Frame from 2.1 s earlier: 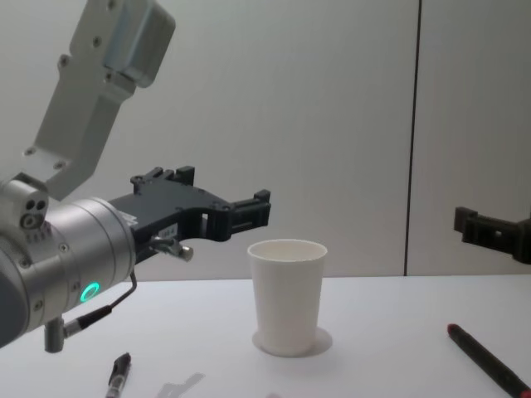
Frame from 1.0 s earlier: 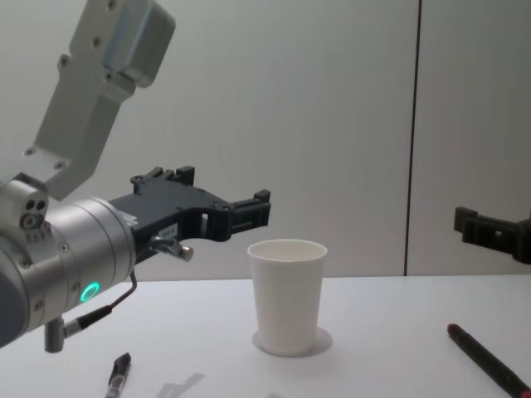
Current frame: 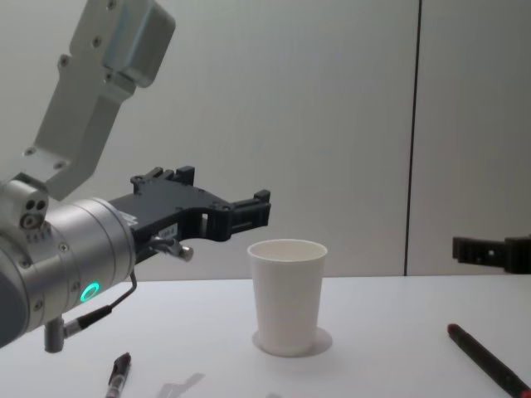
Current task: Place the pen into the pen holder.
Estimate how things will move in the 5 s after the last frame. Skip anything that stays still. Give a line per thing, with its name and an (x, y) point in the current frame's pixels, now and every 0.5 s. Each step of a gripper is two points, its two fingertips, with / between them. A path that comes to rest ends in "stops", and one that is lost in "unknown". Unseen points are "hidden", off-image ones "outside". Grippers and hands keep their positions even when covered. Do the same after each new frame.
black marker with red ends: (490, 362) (490, 362) (490, 362) (490, 362) (490, 362) (490, 362) (490, 362) (490, 362) (492, 362) (496, 361) (492, 347)
right gripper: (457, 248)/(529, 242) (463, 266)/(529, 262) (466, 280)/(529, 277) (463, 294)/(529, 292) (444, 311)/(511, 308) (430, 320)/(496, 316) (431, 323)/(496, 318) (435, 325)/(493, 321) (452, 331)/(483, 327) (465, 336)/(475, 330) (462, 321)/(472, 315)

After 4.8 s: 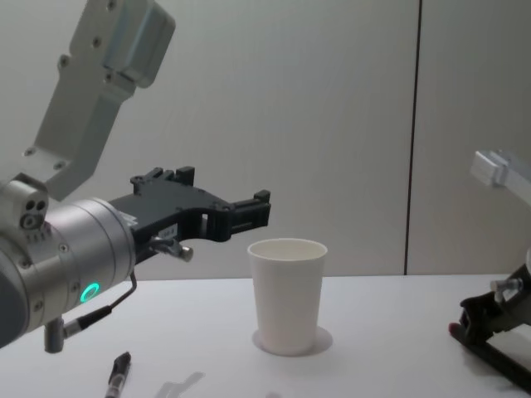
black marker with red ends: (496, 361) (487, 326) (477, 292) (459, 250) (429, 216) (380, 193) (336, 174) (303, 158) (287, 160) (289, 168) (274, 277)
right gripper: (466, 336)/(476, 330) (456, 298)/(465, 292) (446, 260)/(455, 255) (432, 219)/(442, 213) (409, 184)/(421, 176) (367, 163)/(380, 153) (325, 143)/(340, 135) (293, 126)/(308, 120) (279, 128)/(294, 121) (280, 136)/(295, 129) (270, 143)/(307, 133)

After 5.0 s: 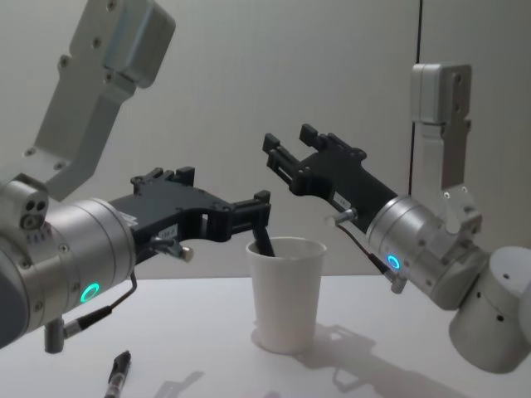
left gripper: (187, 174)/(264, 198) (187, 174)/(264, 198) (187, 174)/(264, 198) (187, 174)/(264, 198) (187, 174)/(264, 198) (187, 174)/(264, 198) (187, 174)/(264, 198) (187, 174)/(264, 198) (178, 182)/(254, 206) (140, 227)/(216, 247) (97, 283)/(176, 301)
right gripper: (270, 143)/(307, 133) (280, 152)/(325, 143) (290, 162)/(343, 152) (315, 172)/(375, 162) (361, 185)/(425, 176) (407, 210)/(476, 202) (443, 246)/(514, 238) (457, 261)/(529, 251) (460, 265)/(529, 255) stops

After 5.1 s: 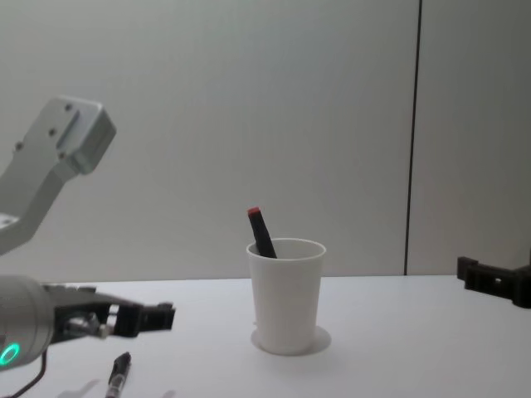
black and clear ballpoint pen: (113, 392) (113, 392) (113, 392) (113, 392) (113, 392) (114, 393) (114, 393) (108, 357) (114, 291) (154, 223) (205, 168)
left gripper: (89, 295)/(168, 313) (53, 350)/(135, 366) (55, 370)/(138, 384) (60, 387)/(139, 396) (74, 392)/(131, 396) (87, 395)/(122, 396) (101, 396)/(112, 396) (98, 361)/(109, 364) (100, 296)/(113, 300) (136, 233)/(149, 238) (183, 181)/(196, 187)

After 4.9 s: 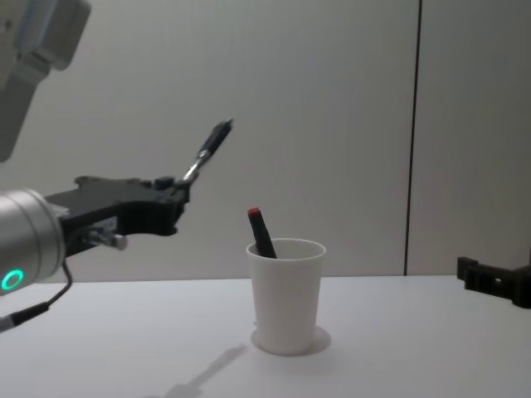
black and clear ballpoint pen: (193, 170) (252, 162) (301, 168) (335, 171) (353, 171) (359, 171) stops
left gripper: (172, 183)/(185, 189) (226, 175)/(239, 181) (274, 180)/(288, 187) (308, 183)/(323, 189) (326, 183)/(341, 190) (331, 183)/(346, 191) stops
right gripper: (462, 267)/(529, 257) (462, 267)/(529, 257) (462, 267)/(529, 257) (462, 267)/(529, 257) (461, 265)/(529, 256) (458, 251)/(529, 243) (452, 212)/(518, 211) (448, 175)/(500, 191) (439, 142)/(474, 175) (419, 128)/(442, 171) (387, 125)/(407, 172)

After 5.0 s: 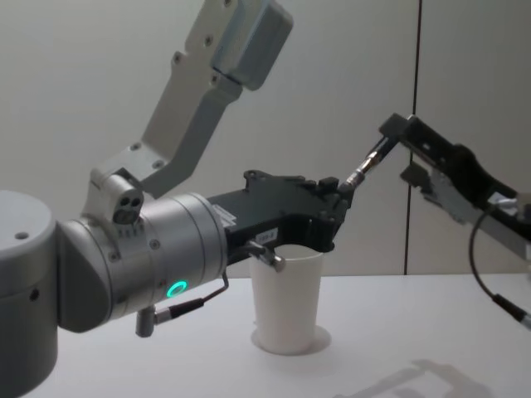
black and clear ballpoint pen: (361, 171) (361, 171) (361, 171) (361, 171) (361, 171) (361, 171) (362, 169) (365, 162) (368, 161) (376, 160) (378, 160)
left gripper: (333, 184)/(348, 191) (333, 184)/(348, 191) (333, 184)/(348, 191) (333, 184)/(348, 191) (333, 184)/(348, 191) (333, 184)/(348, 191) (333, 184)/(348, 191) (334, 183)/(349, 190) (332, 181)/(352, 190) (321, 177)/(365, 199) (309, 172)/(377, 206)
right gripper: (387, 125)/(407, 172) (368, 121)/(386, 173) (359, 116)/(373, 170) (359, 117)/(374, 171) (367, 117)/(384, 172) (379, 114)/(394, 164) (380, 118)/(388, 146) (385, 123)/(390, 132) (389, 121)/(393, 131) (397, 119)/(401, 129) (396, 119)/(401, 129)

